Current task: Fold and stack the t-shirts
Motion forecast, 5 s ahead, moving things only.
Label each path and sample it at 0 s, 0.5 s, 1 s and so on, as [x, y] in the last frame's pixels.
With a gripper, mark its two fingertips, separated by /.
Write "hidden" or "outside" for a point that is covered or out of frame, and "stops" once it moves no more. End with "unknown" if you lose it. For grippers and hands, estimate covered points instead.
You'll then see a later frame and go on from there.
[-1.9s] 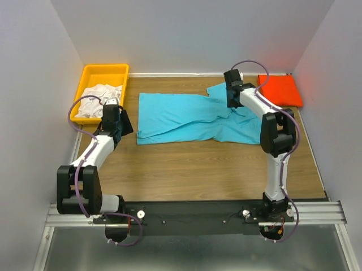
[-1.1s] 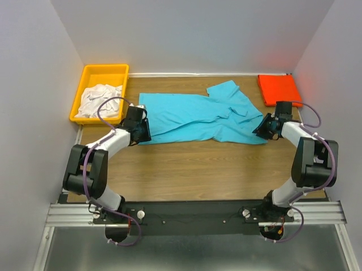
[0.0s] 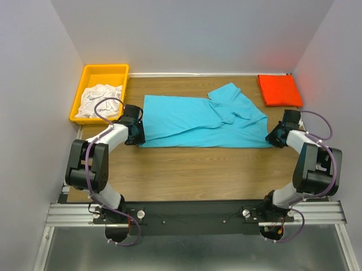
robot's left gripper: [136, 143]/[143, 142] [138, 133]/[144, 131] [142, 137]/[143, 136] [142, 124]/[142, 124] [142, 124]/[145, 123] [136, 128]/[141, 126] [141, 137]/[145, 136] [141, 134]/[141, 134] [137, 149]/[137, 149] [134, 139]/[137, 138] [147, 136]/[148, 135]
robot's right gripper: [267, 139]/[270, 142] [269, 137]/[271, 140] [268, 138]/[271, 140] [268, 137]/[271, 140] [263, 136]/[267, 139] [251, 128]/[255, 130] [244, 131]/[249, 133] [246, 137]/[251, 140] [249, 139]/[253, 141] [245, 133]/[250, 135] [198, 123]/[202, 122]

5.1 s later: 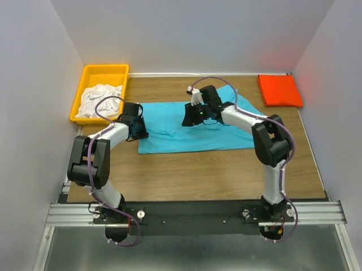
robot's right gripper: [183, 125]/[187, 123] [167, 132]/[171, 129] [167, 133]/[167, 133] [168, 131]/[168, 131] [178, 127]/[181, 124] [192, 131]/[195, 129] [195, 130]/[195, 130] [200, 126]/[200, 126] [197, 128]/[199, 126] [193, 130]/[195, 129] [193, 130]/[193, 130]

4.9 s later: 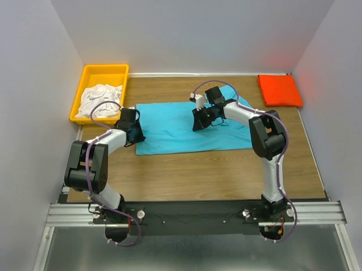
robot's left gripper: [142, 139]/[143, 139] [142, 139]/[143, 139] [142, 139]/[143, 139] [140, 139]/[143, 138] [131, 121]/[142, 119] [131, 121]/[141, 120] [131, 121]/[142, 120] stops
robot's right gripper: [193, 130]/[193, 130] [194, 130]/[194, 130] [195, 126]/[195, 126] [209, 115]/[216, 113] [221, 123]/[230, 126] [220, 119]/[228, 124] [220, 120]/[227, 124] [211, 107]/[217, 111] [224, 102]/[231, 107] [235, 110]/[242, 117] [241, 116]/[245, 120]

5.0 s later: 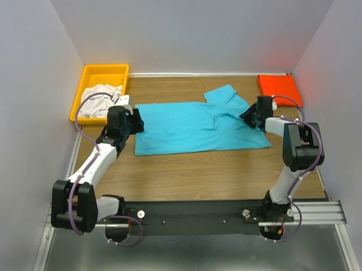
robot's right gripper: [241, 116]/[245, 120] [243, 117]/[244, 118] [243, 115]/[243, 115] [240, 107]/[240, 107] [238, 103]/[238, 103] [235, 101]/[237, 103] [226, 98]/[230, 101] [213, 111]/[217, 113] [212, 115]/[215, 116] [215, 115]/[215, 115] [212, 115]/[212, 115]

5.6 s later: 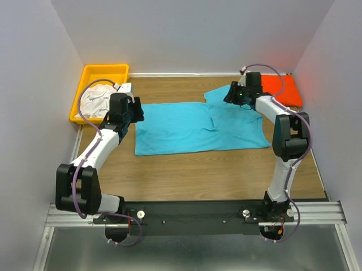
robot's left gripper: [132, 112]/[142, 111] [132, 103]/[143, 102] [133, 107]/[144, 106] [133, 108]/[144, 107] [134, 105]/[141, 104] [134, 105]/[139, 104] [135, 105]/[139, 104] [136, 104]/[136, 104] [137, 104]/[137, 104] [133, 101]/[133, 101] [134, 117]/[134, 117]
robot's right gripper: [224, 100]/[229, 101] [244, 98]/[250, 98] [241, 100]/[246, 101] [242, 102]/[243, 102] [244, 102]/[244, 102] [245, 103]/[245, 103] [245, 103]/[245, 103] [245, 103]/[245, 103] [246, 102]/[246, 102] [251, 97]/[251, 97] [257, 110]/[257, 110]

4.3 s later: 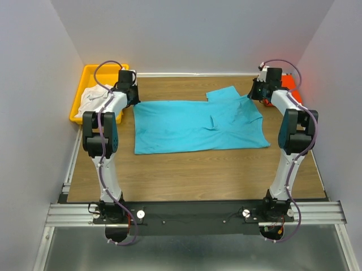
turquoise t-shirt: [201, 123] [203, 128] [204, 131] [207, 131] [210, 132] [211, 133] [211, 133] [211, 133] [211, 133] [210, 135] [209, 136]
robot's left gripper: [135, 102]/[135, 102] [133, 111]/[133, 111] [135, 118]/[135, 118] [138, 119]/[138, 119] [142, 127]/[142, 127] [138, 126]/[147, 125] [126, 120]/[138, 118] [124, 126]/[136, 124] [124, 124]/[137, 122] [131, 118]/[143, 117] [141, 118]/[152, 118]
robot's right gripper: [248, 97]/[248, 97] [254, 105]/[254, 105] [260, 113]/[260, 113] [263, 113]/[263, 113] [265, 117]/[265, 117] [263, 115]/[268, 118] [245, 98]/[254, 100] [231, 106]/[240, 106] [236, 108]/[236, 108] [245, 118]/[245, 118] [246, 145]/[248, 146]

